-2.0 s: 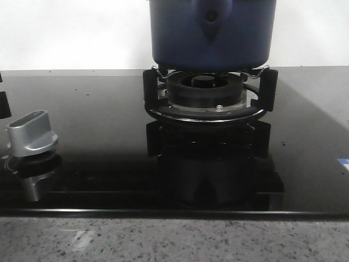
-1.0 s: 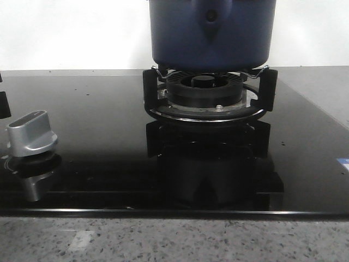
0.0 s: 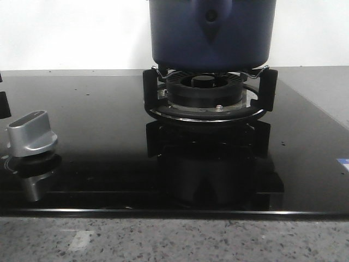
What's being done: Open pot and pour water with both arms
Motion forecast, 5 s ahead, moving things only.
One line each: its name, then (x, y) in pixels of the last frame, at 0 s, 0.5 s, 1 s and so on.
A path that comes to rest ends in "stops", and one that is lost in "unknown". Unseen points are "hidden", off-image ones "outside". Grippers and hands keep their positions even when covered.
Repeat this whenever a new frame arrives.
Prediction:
light blue bowl: hidden hidden hidden hidden hidden hidden hidden hidden (344, 57) (345, 63) (347, 69)

